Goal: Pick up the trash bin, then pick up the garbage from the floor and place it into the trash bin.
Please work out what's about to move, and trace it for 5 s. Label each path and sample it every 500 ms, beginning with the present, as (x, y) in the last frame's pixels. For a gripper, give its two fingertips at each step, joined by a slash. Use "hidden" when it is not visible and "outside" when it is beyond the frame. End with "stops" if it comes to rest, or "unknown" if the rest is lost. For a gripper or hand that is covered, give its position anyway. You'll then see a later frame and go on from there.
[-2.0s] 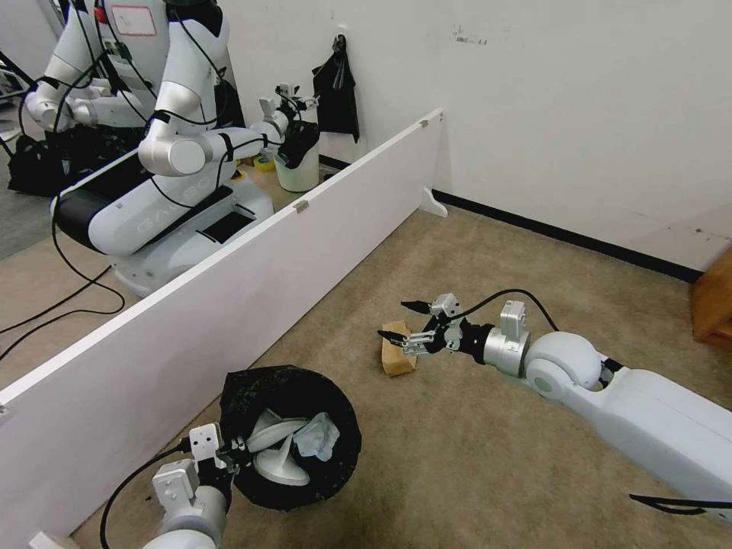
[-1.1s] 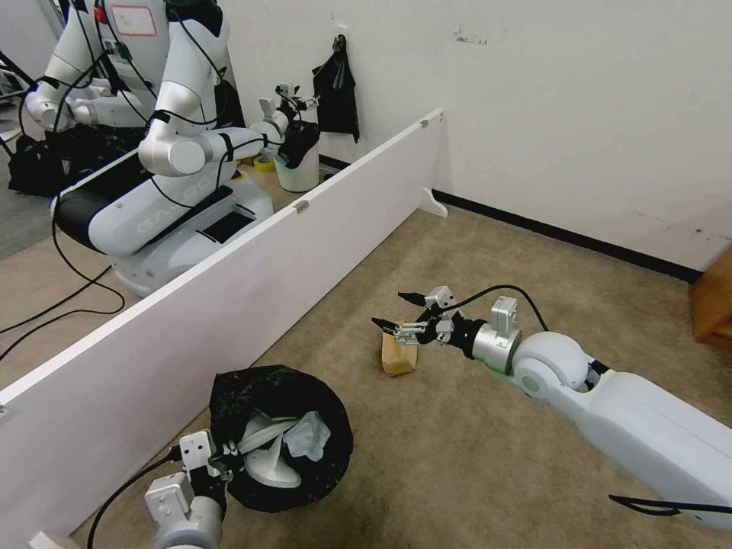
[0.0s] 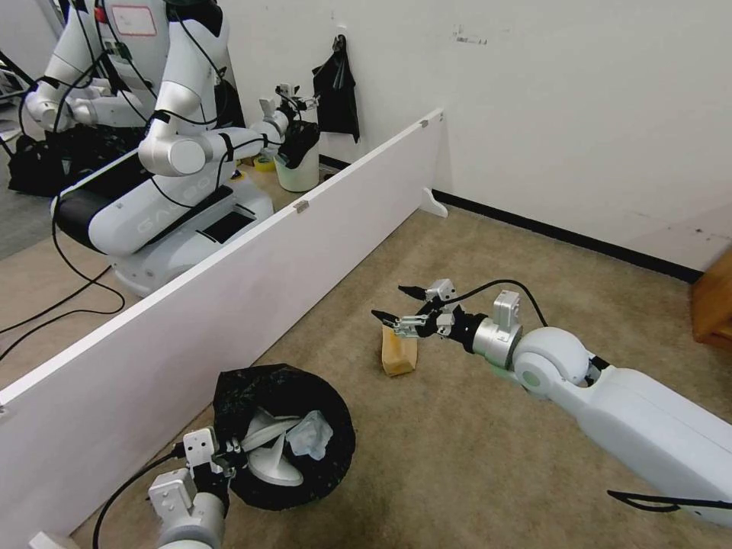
clear plastic bottle with green label: hidden hidden hidden hidden (337, 456) (346, 456) (356, 455) (361, 454) (365, 454) stops

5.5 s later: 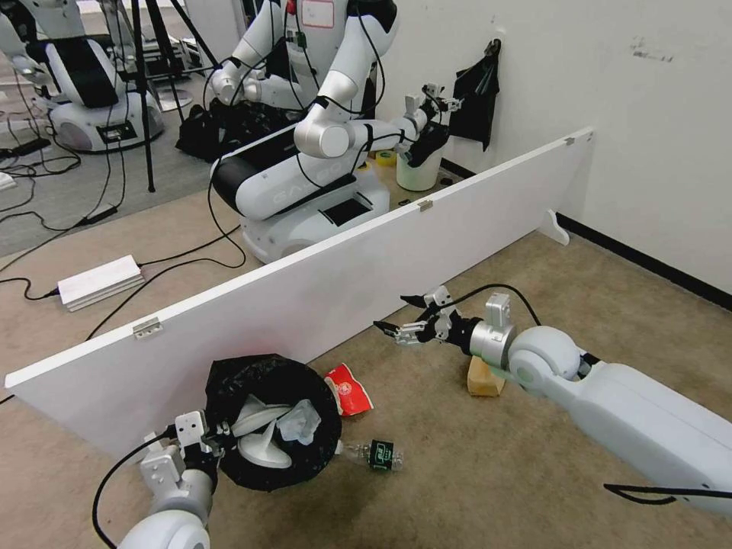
trash bin with black liner: (272, 420) (274, 419) (275, 418) (263, 417) (248, 418) (238, 424) (234, 432) (237, 439) (230, 444) (225, 444) (222, 443)
robot's left gripper: (223, 410)/(223, 409) (234, 406)/(234, 406) (231, 403)/(231, 403) (215, 406)/(215, 406) (194, 405)/(194, 405) (176, 418)/(176, 418) (176, 424)/(176, 424) (183, 432)/(183, 432) (175, 441)/(175, 441) (172, 438)/(172, 438) (168, 438)/(169, 438)
robot's right gripper: (406, 299)/(378, 323) (413, 305)/(386, 330) (413, 306)/(386, 330) (412, 305)/(385, 331) (413, 306)/(386, 332) (411, 317)/(385, 345) (391, 347)/(369, 377) (362, 368)/(347, 398) (367, 401)/(358, 428) (376, 415)/(368, 440) (376, 434)/(368, 460)

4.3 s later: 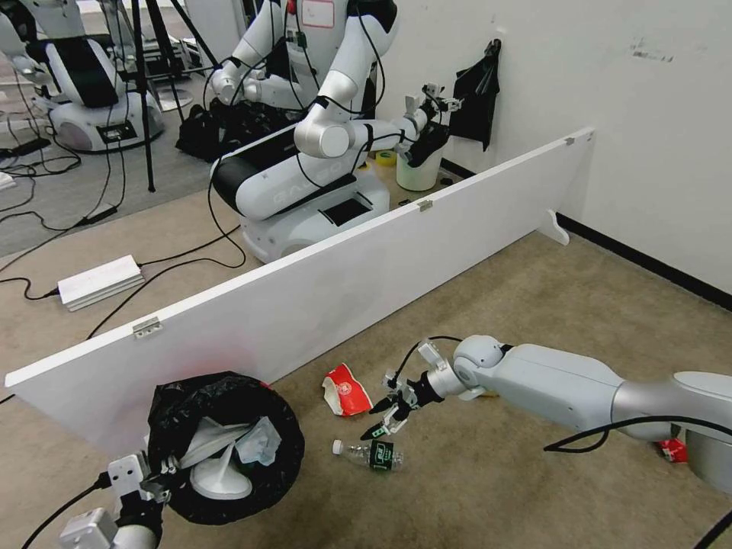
trash bin with black liner: (225, 446) (224, 442) (219, 444) (215, 447) (215, 448) (215, 448) (220, 441) (230, 427) (241, 423) (255, 429) (269, 440)
clear plastic bottle with green label: (371, 454) (371, 454) (371, 454) (371, 454) (368, 452) (366, 450) (364, 437) (366, 409) (383, 373) (397, 335) (359, 325)
robot's left gripper: (171, 440)/(172, 440) (171, 436)/(171, 436) (165, 438)/(165, 438) (161, 442)/(162, 442) (160, 444)/(161, 444) (162, 445)/(162, 445) (166, 436)/(166, 436) (177, 419)/(178, 419) (187, 411)/(187, 411) (205, 419)/(206, 418) (218, 435)/(219, 435)
robot's right gripper: (372, 410)/(363, 436) (379, 428)/(371, 454) (376, 438)/(368, 464) (379, 442)/(371, 468) (379, 442)/(371, 465) (378, 449)/(374, 461) (372, 441)/(369, 449) (376, 411)/(373, 416) (381, 380)/(378, 385) (415, 330)/(412, 336) (399, 293)/(396, 301)

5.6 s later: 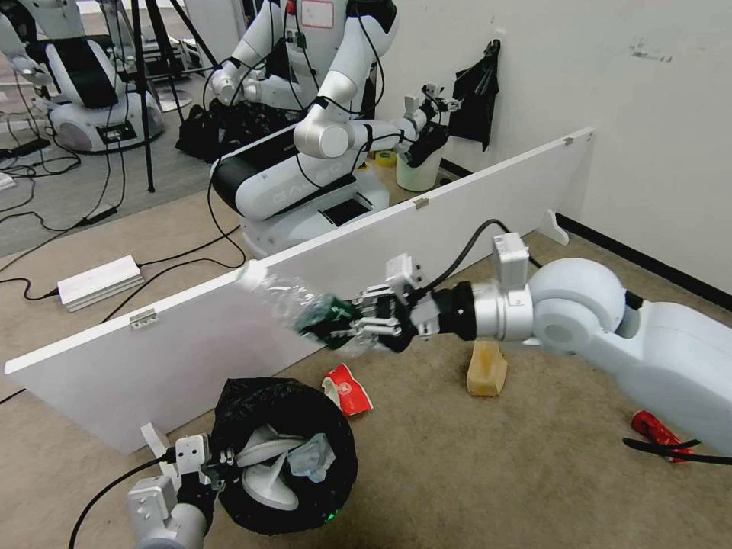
trash bin with black liner: (285, 453) (287, 450) (282, 442) (275, 432) (272, 427) (273, 424) (274, 422) (271, 417) stops
clear plastic bottle with green label: (312, 312) (256, 354) (242, 373) (253, 379) (257, 387) (264, 389) (270, 391) (268, 395) (270, 396) stops
robot's left gripper: (231, 434)/(232, 434) (235, 427)/(235, 427) (229, 418)/(229, 418) (220, 414)/(221, 414) (219, 412)/(219, 412) (219, 410)/(220, 410) (221, 409)/(221, 408) (217, 405)/(217, 405) (218, 403)/(218, 403) stops
robot's right gripper: (314, 317)/(311, 330) (258, 359)/(255, 374) (252, 379)/(250, 393) (262, 383)/(259, 395) (264, 391)/(262, 403) (273, 395)/(271, 406) (274, 395)/(272, 406) (273, 397)/(270, 408) (275, 397)/(272, 410) (280, 395)/(276, 408) (282, 397)/(279, 410)

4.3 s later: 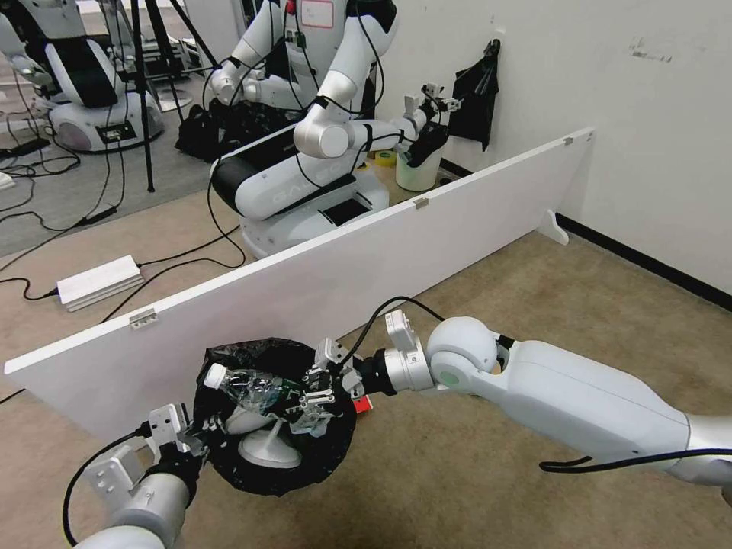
trash bin with black liner: (274, 414) (276, 415) (277, 416) (279, 415) (281, 414) (283, 412) (283, 411) (279, 412) (278, 415) (276, 419) (256, 425)
clear plastic bottle with green label: (271, 397) (273, 399) (275, 401) (277, 404) (278, 409) (280, 412) (280, 411) (279, 412) (281, 414) (282, 417) (264, 424)
robot's left gripper: (221, 403)/(221, 403) (222, 403)/(223, 403) (225, 404)/(225, 404) (227, 404)/(228, 404) (229, 403)/(230, 403) (231, 403)/(231, 403) (231, 403)/(231, 403) (227, 407)/(228, 406) (227, 408)/(227, 408) (224, 412)/(224, 412) (208, 420)/(208, 420)
robot's right gripper: (277, 396)/(274, 409) (282, 396)/(279, 409) (283, 400)/(280, 413) (285, 399)/(281, 416) (290, 385)/(281, 426) (291, 378)/(282, 427) (293, 375)/(284, 426) (294, 368)/(286, 422) (295, 352)/(288, 409) (310, 326)/(303, 385) (346, 296)/(335, 347)

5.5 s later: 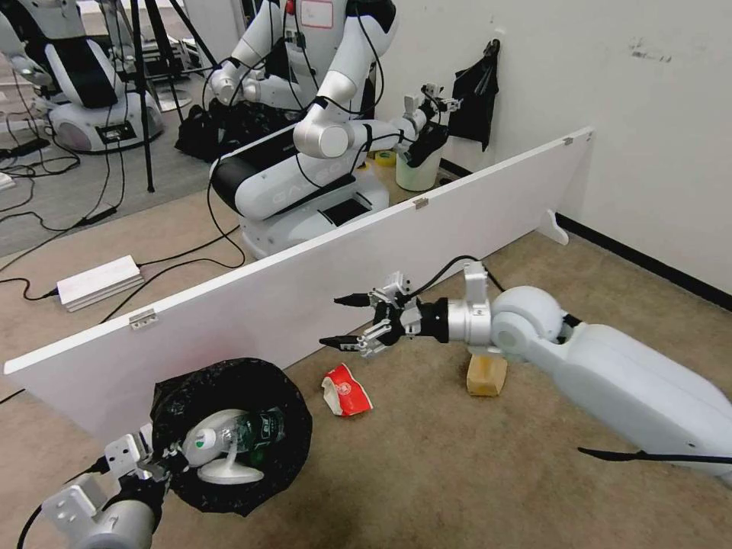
trash bin with black liner: (231, 435) (229, 433) (229, 434) (230, 434) (230, 435) (230, 431) (228, 431) (215, 425) (205, 435) (203, 445) (205, 446)
clear plastic bottle with green label: (241, 432) (240, 431) (241, 431) (242, 430) (242, 430) (242, 426) (241, 425) (229, 421) (219, 431) (217, 440) (220, 440)
robot's left gripper: (179, 434)/(180, 434) (177, 435)/(177, 435) (179, 433)/(180, 433) (179, 436)/(179, 435) (179, 434)/(179, 434) (179, 431)/(179, 431) (179, 431)/(179, 431) (168, 425)/(168, 424) (152, 436)/(152, 436) (152, 448)/(152, 448) (152, 446)/(152, 445)
robot's right gripper: (341, 301)/(327, 341) (331, 313)/(312, 334) (333, 340)/(312, 359) (340, 362)/(319, 379) (344, 374)/(321, 388) (341, 383)/(316, 398) (346, 379)/(322, 394) (355, 380)/(331, 394) (356, 381)/(332, 395) (358, 383)/(335, 397) (361, 385)/(337, 399)

